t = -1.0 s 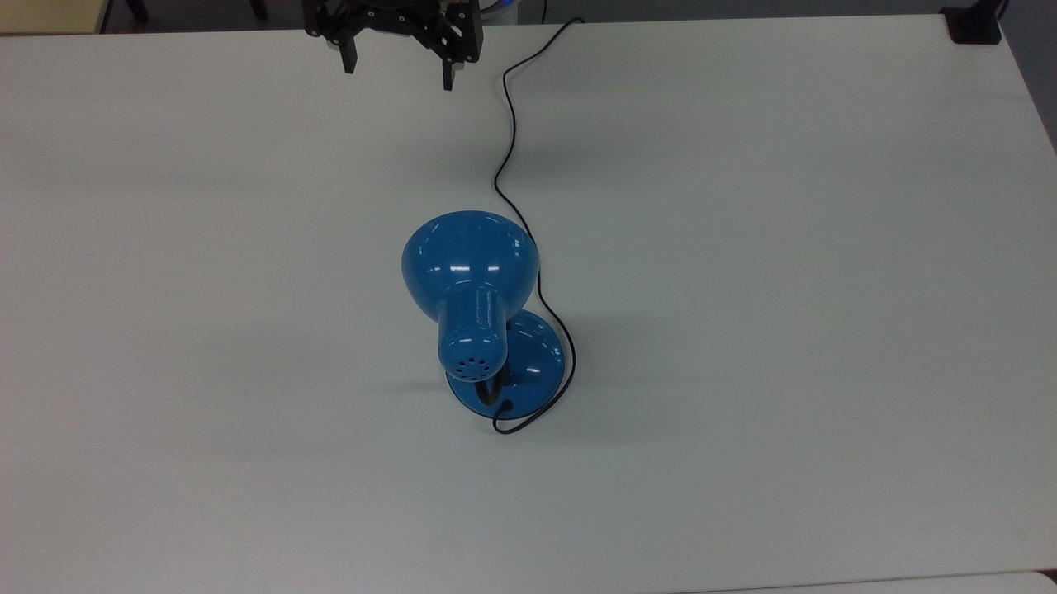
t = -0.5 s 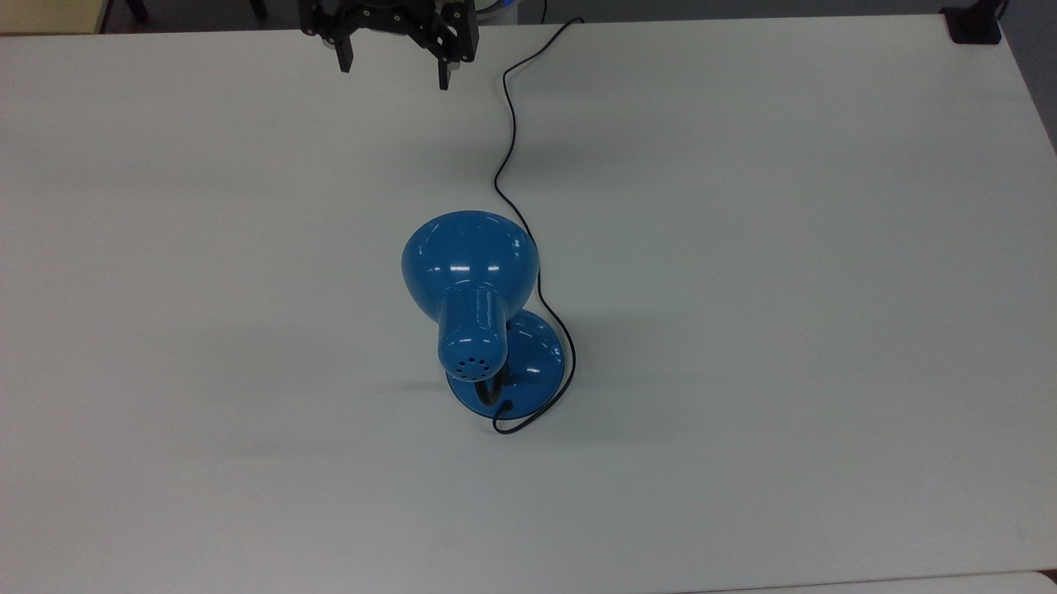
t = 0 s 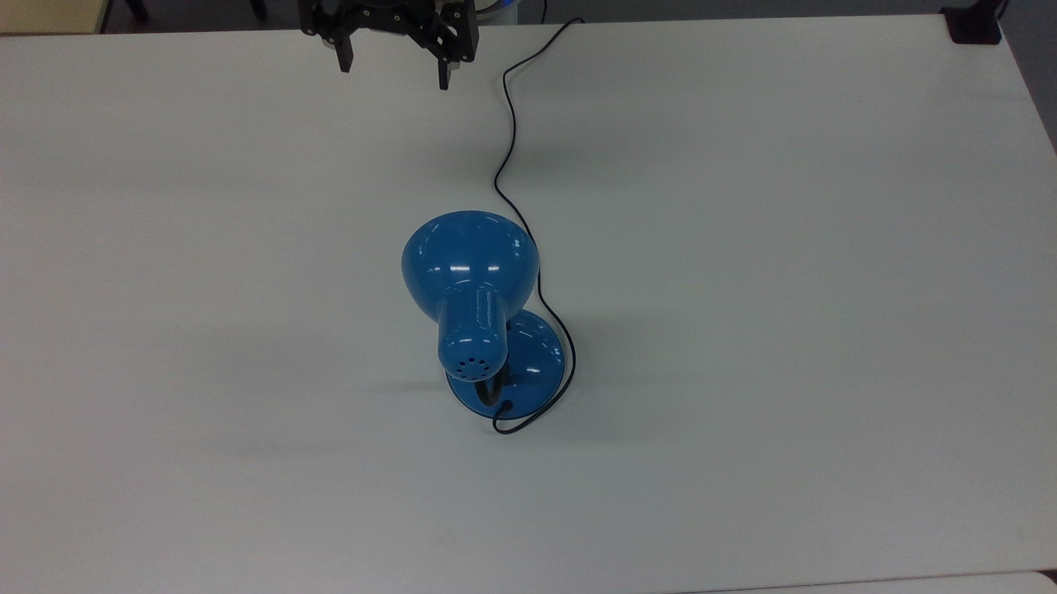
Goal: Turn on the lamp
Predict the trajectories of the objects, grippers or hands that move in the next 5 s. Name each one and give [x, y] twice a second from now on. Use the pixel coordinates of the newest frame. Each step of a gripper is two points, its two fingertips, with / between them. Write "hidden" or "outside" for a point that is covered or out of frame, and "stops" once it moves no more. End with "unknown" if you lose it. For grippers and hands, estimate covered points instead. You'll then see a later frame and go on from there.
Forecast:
gripper: [352, 65]/[440, 82] [361, 71]/[433, 84] [396, 84]/[399, 84] [413, 125]/[414, 125] [469, 218]/[469, 218] [492, 280]/[493, 280] [510, 317]/[511, 317] [511, 323]/[511, 323] stops

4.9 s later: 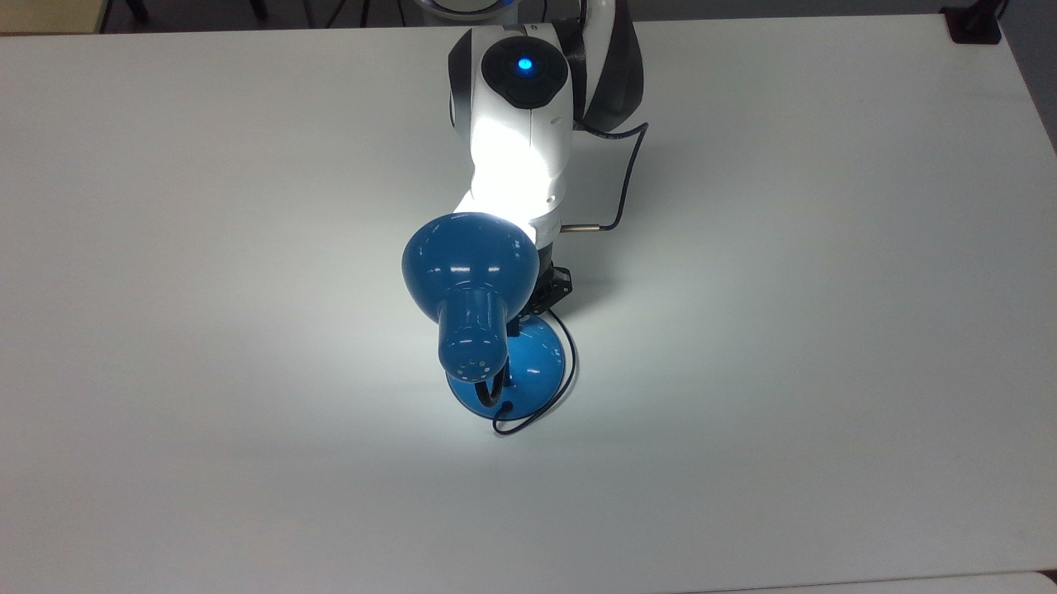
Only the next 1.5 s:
gripper: [511, 329]/[512, 329] [511, 340]/[511, 340] [488, 287]/[489, 287] [439, 187]/[441, 187]

